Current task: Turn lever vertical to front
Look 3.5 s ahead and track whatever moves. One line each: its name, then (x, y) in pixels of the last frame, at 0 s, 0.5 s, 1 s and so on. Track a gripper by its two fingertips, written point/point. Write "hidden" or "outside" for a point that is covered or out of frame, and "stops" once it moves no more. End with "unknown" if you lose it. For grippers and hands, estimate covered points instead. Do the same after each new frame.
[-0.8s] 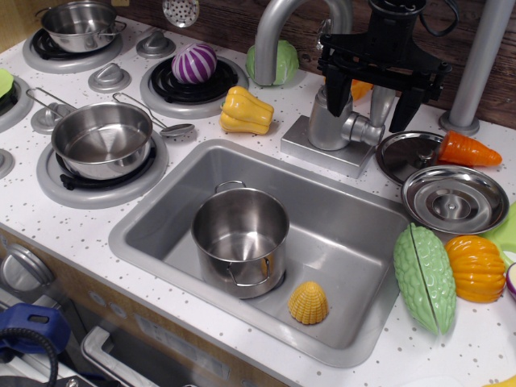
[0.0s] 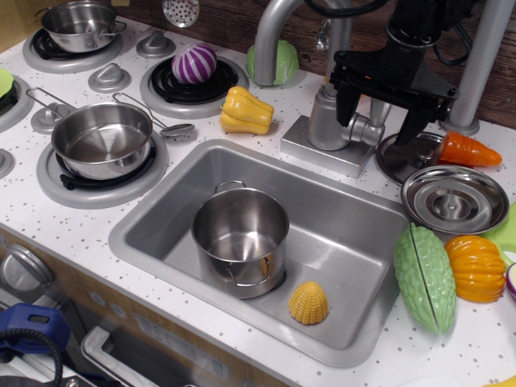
silver faucet lever: (379, 111) (379, 111) (379, 111) (375, 118) (371, 127) (366, 138) (362, 151) (362, 151)
black gripper: (343, 125)/(401, 144) (352, 104)/(406, 126) (361, 99)/(403, 116) (358, 113)/(391, 125) (352, 130)/(384, 139) (347, 148)/(379, 155) (342, 168)/(373, 174) (334, 178)/(385, 192)

